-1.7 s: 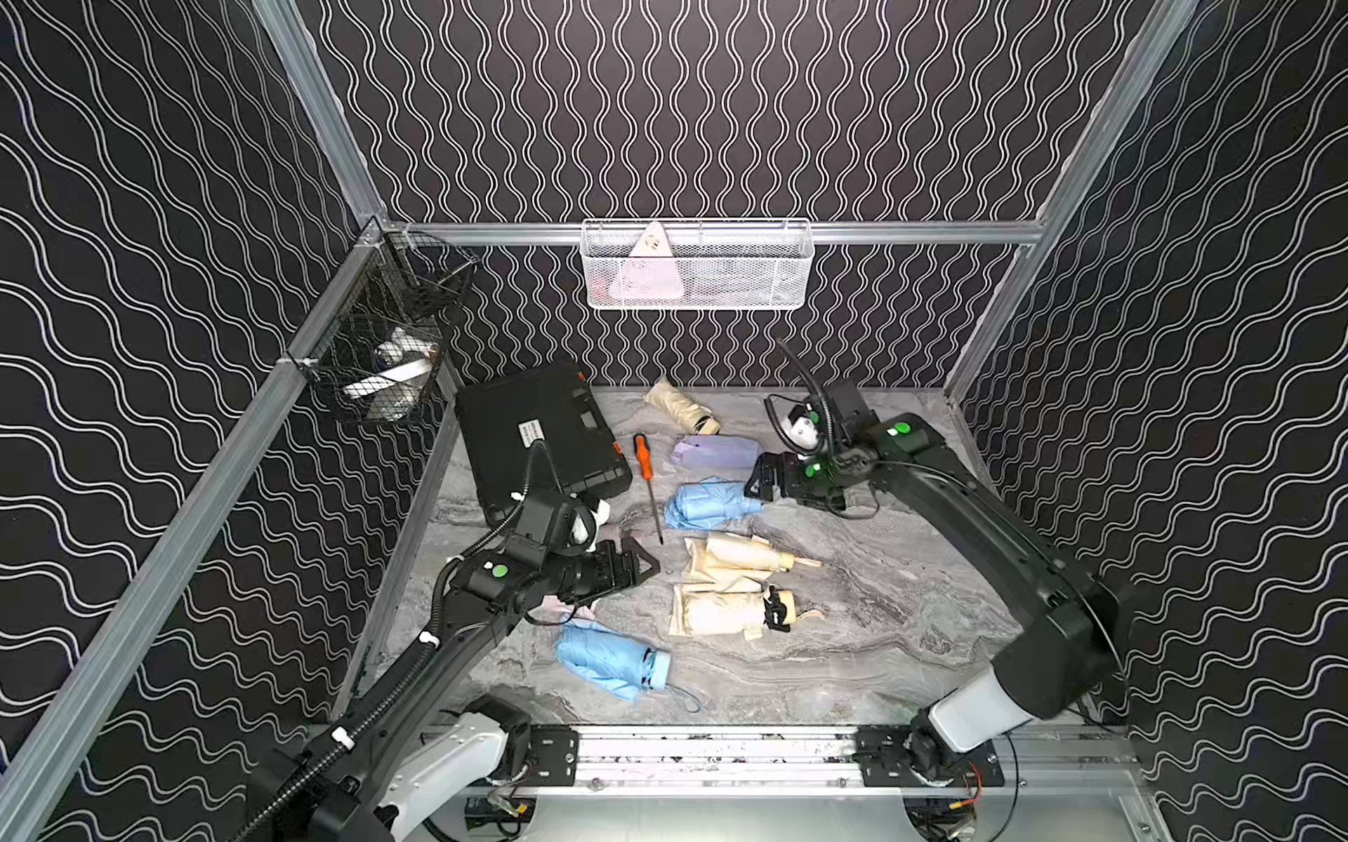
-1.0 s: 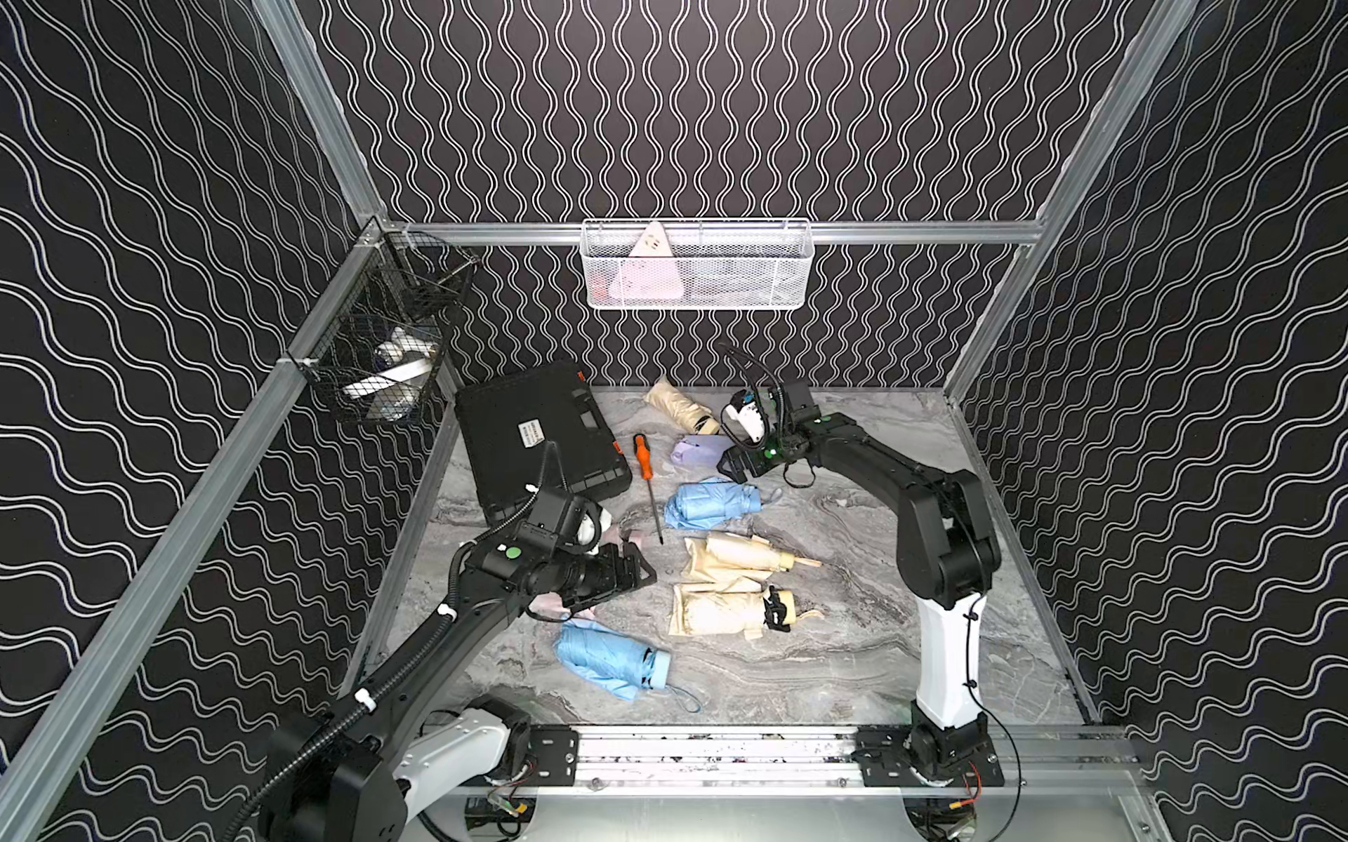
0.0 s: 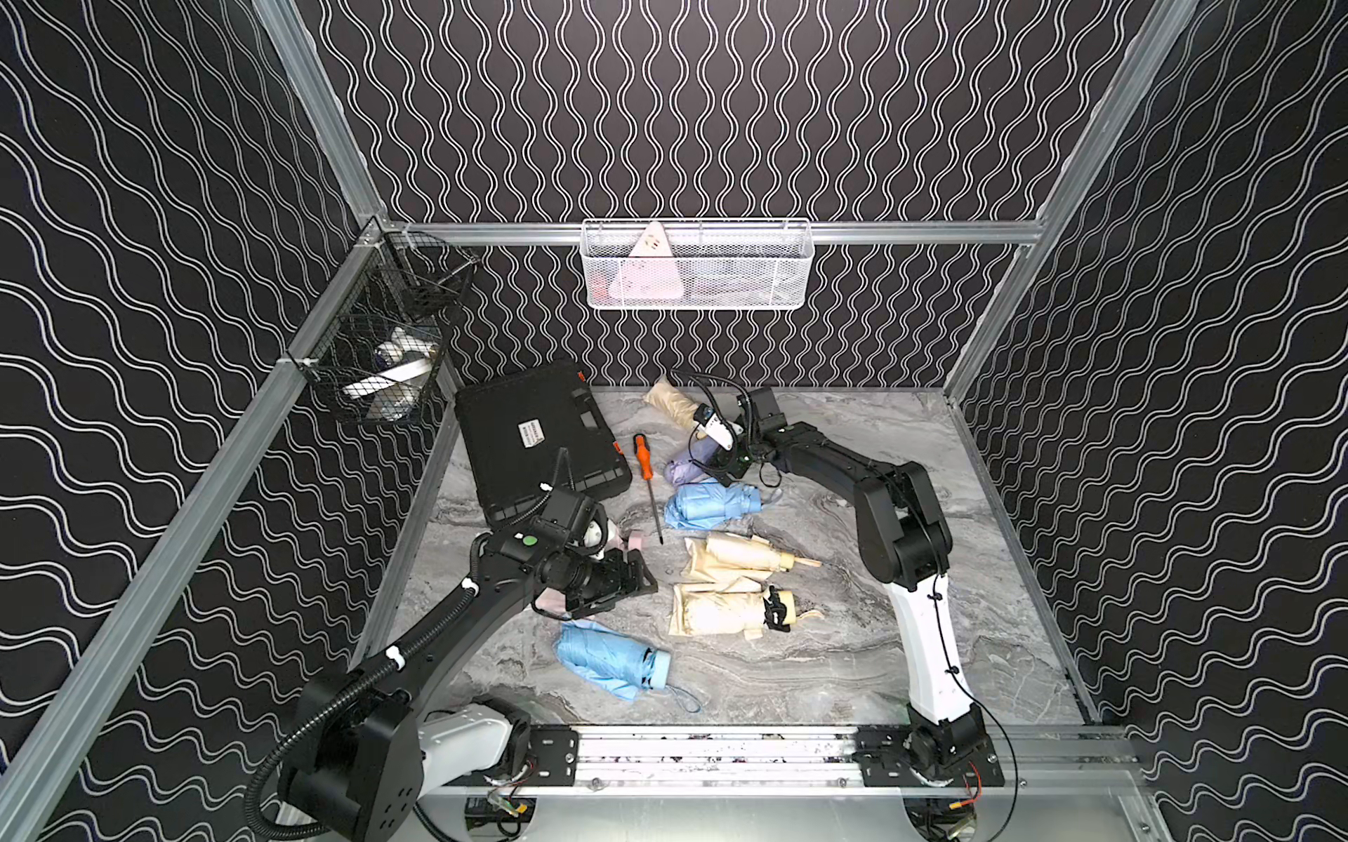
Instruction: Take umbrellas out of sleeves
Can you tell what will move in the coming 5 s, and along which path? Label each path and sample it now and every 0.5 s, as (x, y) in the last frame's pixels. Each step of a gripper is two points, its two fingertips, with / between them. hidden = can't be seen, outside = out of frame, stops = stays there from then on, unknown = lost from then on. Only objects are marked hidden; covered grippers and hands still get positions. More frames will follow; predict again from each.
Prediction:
robot's left gripper: (614, 604)/(657, 587) (612, 603)/(655, 585) (639, 501)/(682, 506) (671, 458)/(707, 478) (686, 452)/(714, 473) (696, 463)/(707, 469) (683, 436)/(696, 437) (687, 477)/(695, 470) (695, 486)/(701, 477) stops
robot's right gripper: (703, 470)/(727, 435) (693, 470)/(718, 436) (738, 421)/(779, 420) (762, 457)/(799, 465) (752, 477)/(788, 486) (748, 478)/(785, 485) (759, 457)/(794, 470) (745, 460)/(773, 484) (708, 483)/(734, 501) (704, 479)/(729, 496) (695, 456)/(717, 474)

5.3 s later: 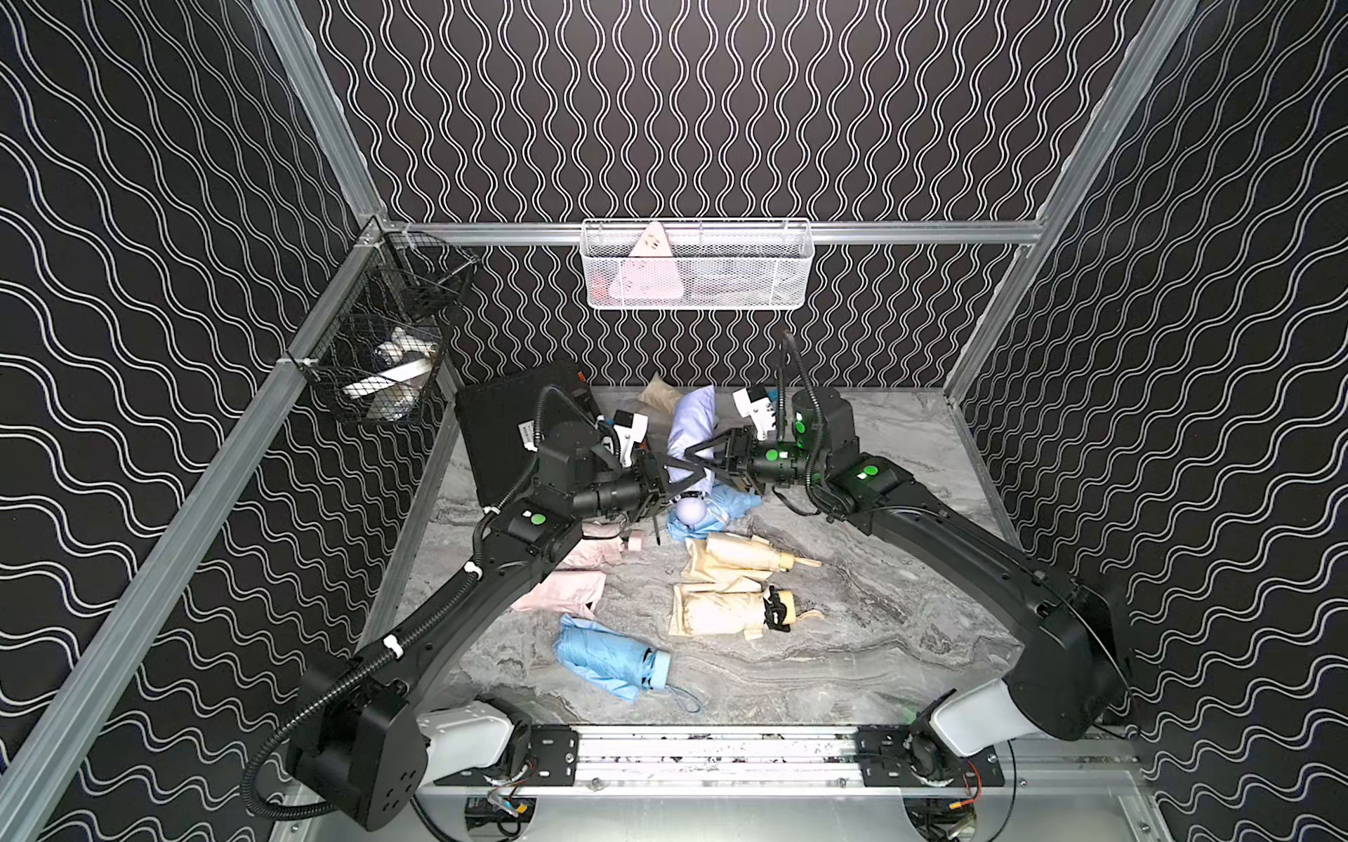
lavender folded umbrella: (691, 453) (720, 442) (713, 487) (710, 498) (710, 487) (709, 478) (705, 483) (700, 488) (698, 492) (701, 498) (704, 503)
lavender umbrella sleeve: (691, 440) (720, 432) (708, 478) (703, 491) (702, 481) (701, 474) (697, 478) (693, 482) (692, 486) stops
robot's left gripper: (698, 481)/(705, 472) (695, 487)/(713, 466) (692, 468)/(700, 442) (700, 456)/(701, 445) (688, 447)/(690, 434) (681, 446)/(682, 432) (678, 449)/(678, 434) (677, 453)/(677, 438) (661, 461)/(664, 432) (659, 455)/(671, 436) (665, 457)/(667, 455)
robot's right gripper: (686, 455)/(693, 464) (723, 440)/(728, 448) (715, 484)/(717, 491) (709, 492)/(712, 501) (788, 447)/(800, 464) (738, 497)/(749, 516) (725, 485)/(734, 502) (717, 493)/(722, 502) (720, 496)/(724, 504) (724, 501)/(727, 506) (727, 513)/(728, 517)

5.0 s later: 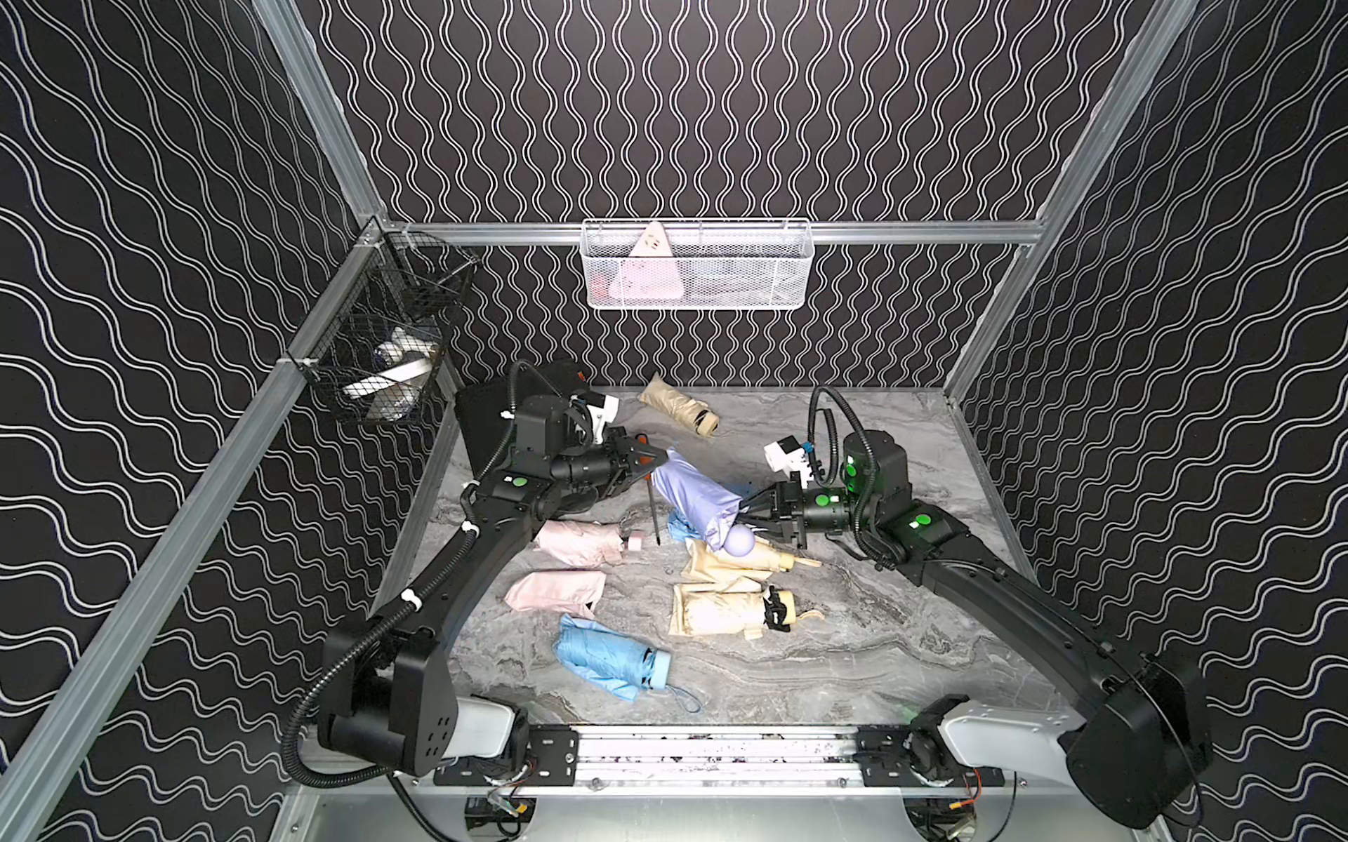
lavender folded umbrella: (704, 503) (705, 508) (701, 498) (703, 501) (712, 504) (710, 511) (712, 517) (712, 518) (715, 525) (719, 540) (720, 543)
lavender umbrella sleeve: (695, 495) (697, 501) (695, 491) (695, 496) (703, 500) (702, 506) (701, 512) (701, 514) (704, 521) (709, 536) (710, 539)
robot's left gripper: (665, 457)/(667, 455) (663, 467)/(664, 465) (649, 473)/(660, 458) (623, 472)/(638, 447) (655, 468)/(669, 444) (665, 464)/(667, 459) (660, 477)/(670, 455) (669, 478)/(681, 461) (672, 477)/(674, 474) (647, 479)/(649, 476) (640, 488)/(653, 464)
robot's right gripper: (727, 513)/(728, 517) (730, 512)/(731, 515) (731, 506)/(731, 510) (741, 505)/(741, 508) (739, 511)/(739, 514) (738, 515)/(739, 518) (739, 521)/(740, 524) (739, 518)/(739, 521) (740, 525)/(741, 528) (749, 535)/(749, 538) (751, 539)/(751, 542)

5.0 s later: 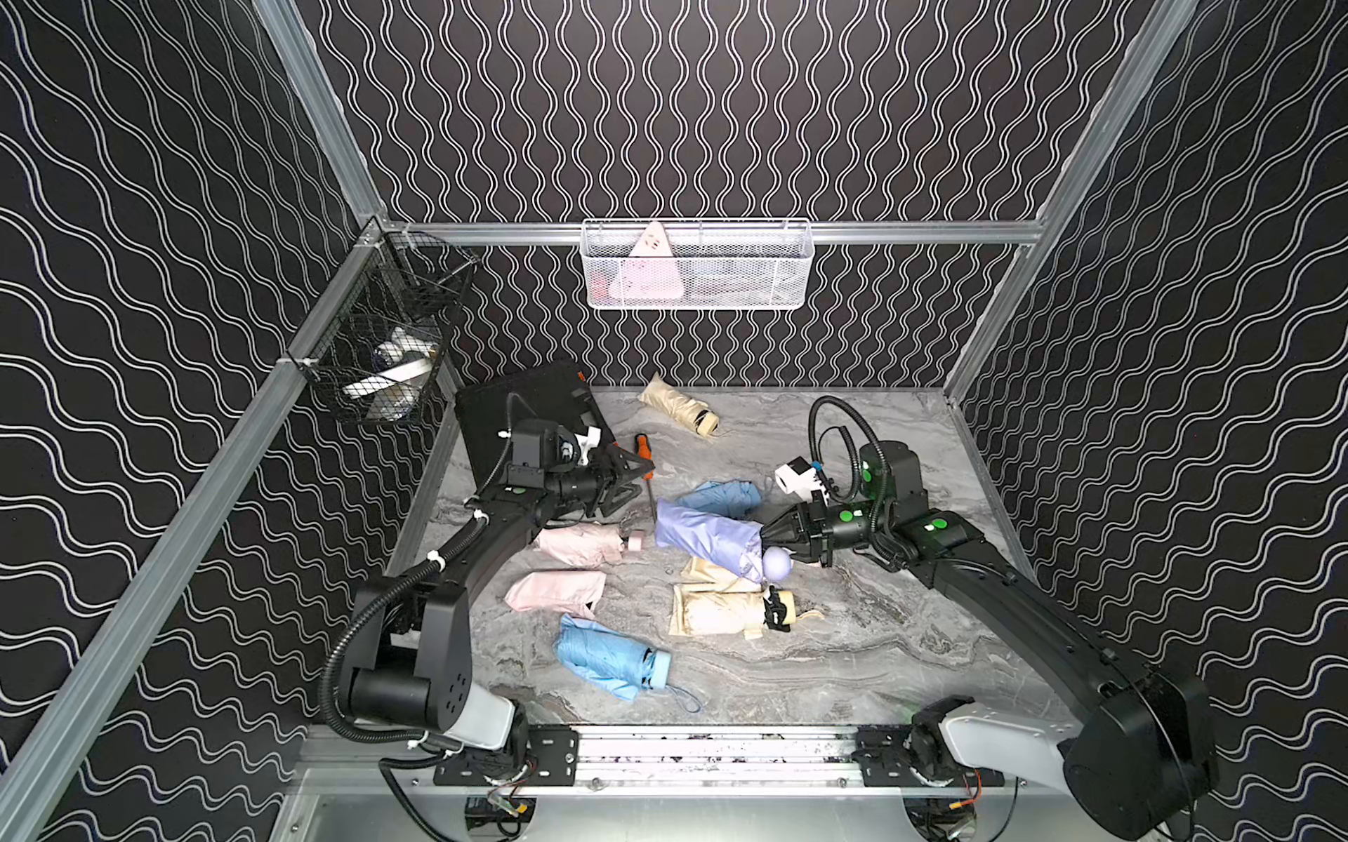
lavender folded umbrella: (720, 543) (706, 514) (702, 506) (700, 505) (700, 505) (697, 512) (695, 510) (697, 499) (699, 497) (709, 497) (714, 506)
lavender umbrella sleeve: (710, 539) (695, 512) (691, 504) (690, 501) (692, 500) (690, 505) (689, 504) (691, 494) (692, 493) (701, 493) (705, 501)
robot's left gripper: (640, 488)/(653, 464) (661, 476)/(660, 444) (670, 471)/(667, 455) (672, 460)/(671, 457) (675, 451)/(674, 448) (678, 451)/(677, 448) (677, 449)/(676, 445) (671, 441)/(670, 438) (670, 440)/(668, 436) (676, 452)/(669, 432) (662, 458)/(669, 445)
robot's right gripper: (751, 539)/(751, 542) (738, 514)/(738, 517) (731, 504)/(731, 507) (728, 506)/(728, 509) (779, 474)/(783, 497) (749, 533)/(756, 556) (733, 527)/(738, 551) (732, 525)/(737, 548) (732, 518)/(735, 534) (749, 520)/(754, 536) (752, 524)/(759, 539)

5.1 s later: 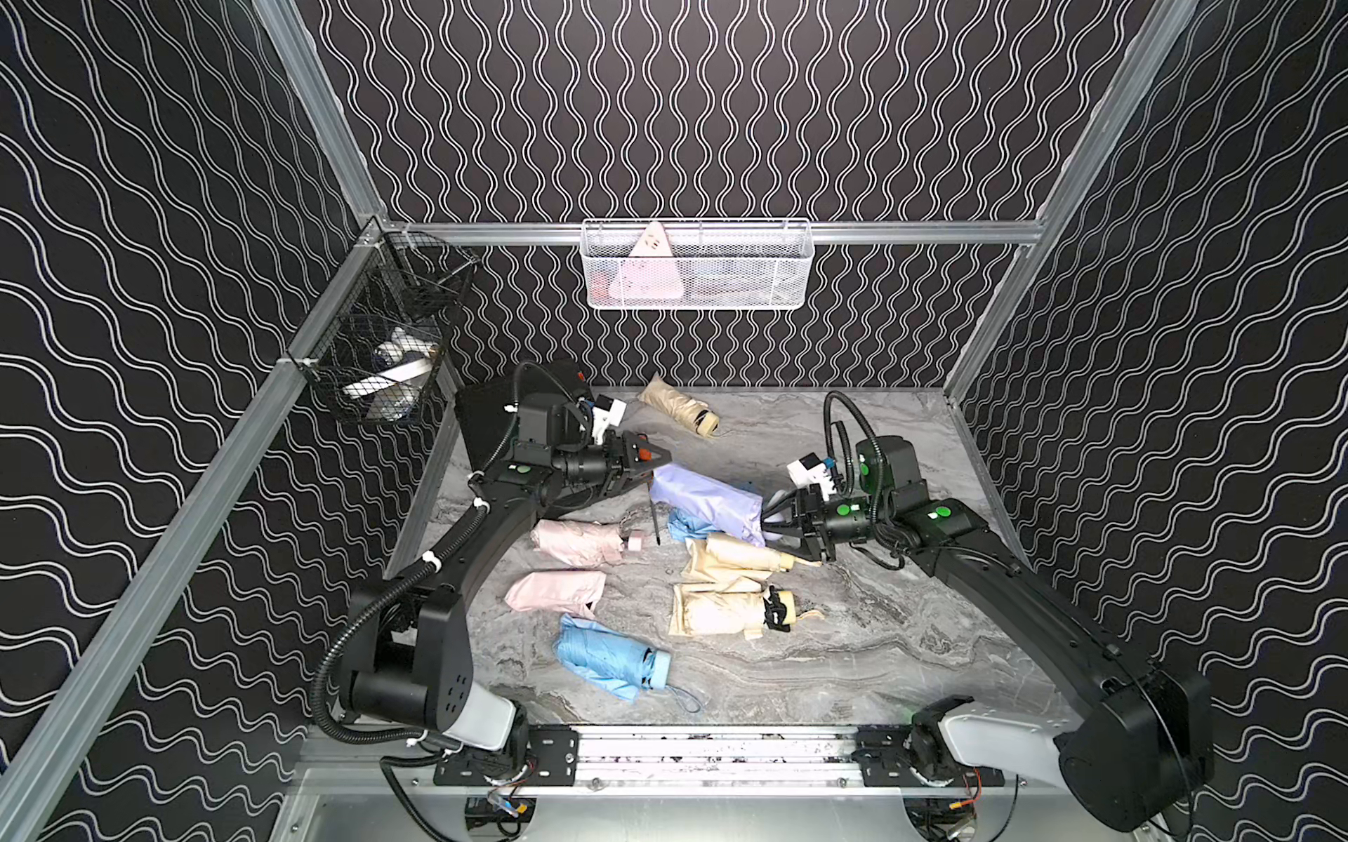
lavender folded umbrella: (714, 507) (714, 515) (734, 518) (762, 489) (755, 456) (736, 453) (732, 465) (741, 458) (743, 441) (733, 426) (723, 411)
lavender umbrella sleeve: (706, 503) (704, 511) (678, 500) (640, 491) (658, 482) (705, 465) (700, 465) (702, 463) (701, 455) (696, 442) (691, 430)
tan sleeved umbrella: (680, 406) (680, 406) (680, 406) (680, 406) (680, 406) (680, 406) (680, 406) (680, 406) (673, 404) (660, 399) (648, 394)
robot's left gripper: (662, 469)/(670, 456) (663, 478)/(665, 476) (635, 477)/(637, 475) (596, 478)/(597, 477) (667, 424)/(668, 422) (680, 455)/(686, 443) (653, 455)/(674, 433) (636, 464)/(666, 442) (606, 520)/(641, 499) (599, 522)/(634, 502) (604, 486)/(636, 468)
robot's right gripper: (752, 523)/(759, 538) (752, 527)/(760, 541) (767, 534)/(775, 548) (805, 505)/(812, 520) (785, 454)/(791, 468) (761, 473)/(769, 486) (753, 481)/(765, 493) (744, 453)/(776, 458) (700, 428)/(734, 416) (691, 409)/(727, 400) (709, 399)/(743, 391)

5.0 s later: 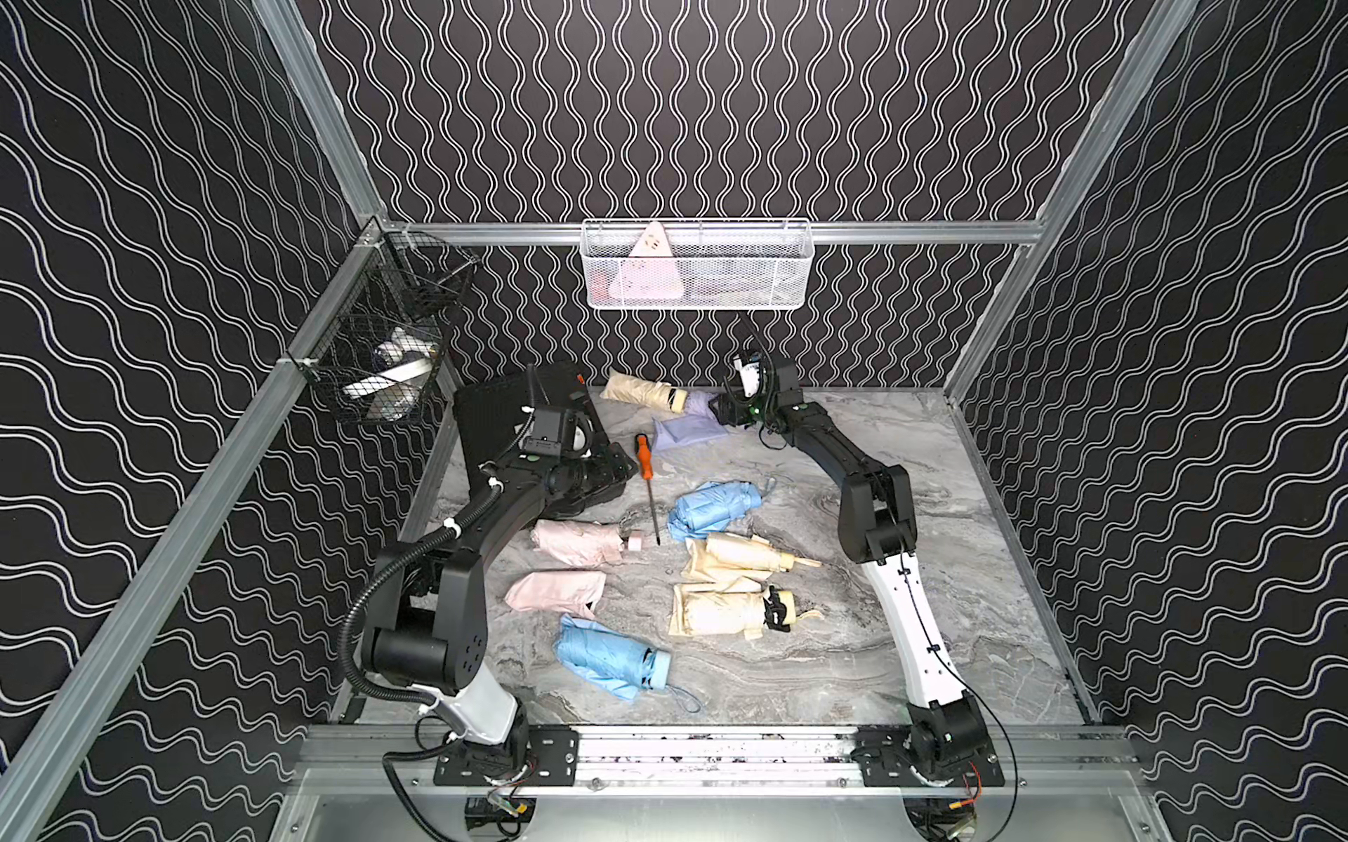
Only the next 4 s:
lavender folded umbrella: (722, 410) (703, 432) (695, 434) (696, 434) (702, 437) (768, 478) (800, 515) stops
lavender umbrella sleeve: (691, 429) (679, 429) (676, 427) (677, 428) (681, 431) (721, 470) (733, 486) (733, 483) (737, 474)
tan sleeved umbrella: (647, 394) (647, 394) (647, 394) (651, 395) (672, 401) (730, 444) (733, 457) (732, 451) (743, 439)
robot's left gripper: (604, 485)/(637, 467) (611, 443)/(642, 426) (607, 418)/(633, 399) (613, 386)/(639, 370) (633, 394)/(664, 386) (695, 427)/(725, 427) (678, 413)/(711, 399) (660, 431)/(692, 413) (654, 446)/(686, 428)
robot's right gripper: (711, 402)/(745, 394) (704, 478)/(733, 464) (696, 405)/(727, 401) (691, 406)/(719, 410) (705, 403)/(729, 415) (733, 419)/(764, 421) (740, 453)/(772, 444) (722, 466)/(751, 450) (743, 460)/(754, 455)

